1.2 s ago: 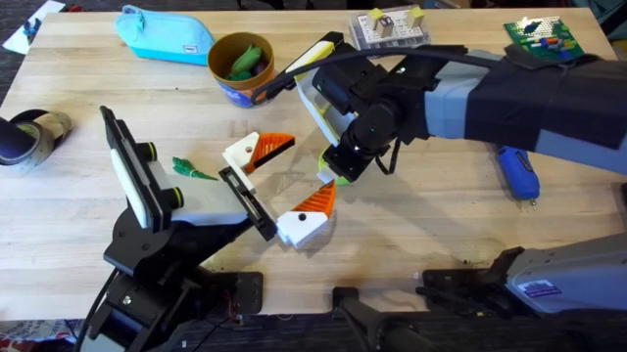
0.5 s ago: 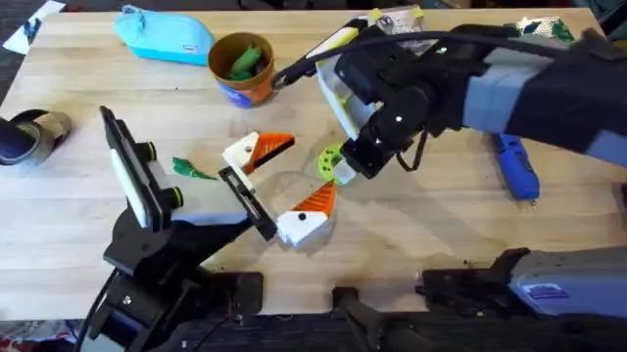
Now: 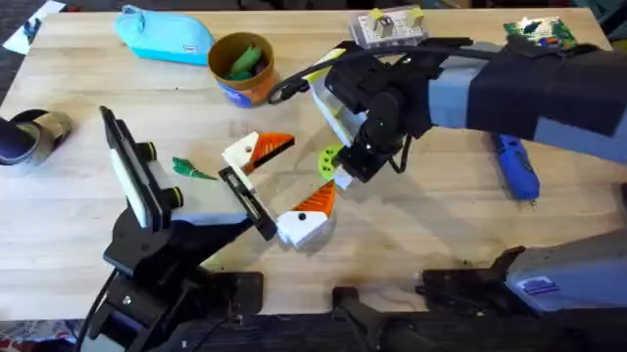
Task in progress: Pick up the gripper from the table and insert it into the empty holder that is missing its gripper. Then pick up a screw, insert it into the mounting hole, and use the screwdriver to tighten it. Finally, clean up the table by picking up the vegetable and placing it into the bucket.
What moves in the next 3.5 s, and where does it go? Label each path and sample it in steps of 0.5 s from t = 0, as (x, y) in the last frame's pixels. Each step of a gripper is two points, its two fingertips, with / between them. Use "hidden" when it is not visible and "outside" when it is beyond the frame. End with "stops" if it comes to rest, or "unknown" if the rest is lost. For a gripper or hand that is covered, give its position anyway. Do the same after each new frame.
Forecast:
left gripper: (295, 139)/(335, 180) (295, 139)/(334, 180) (300, 144)/(338, 187) (310, 153)/(344, 202) (315, 159)/(346, 210) (318, 163)/(348, 216) stops
right gripper: (344, 171)/(357, 159) (349, 158)/(355, 153) (351, 132)/(357, 127) (337, 123)/(343, 119) (309, 145)/(315, 141) (285, 163)/(291, 159) (280, 163)/(286, 159) (278, 160)/(284, 156)

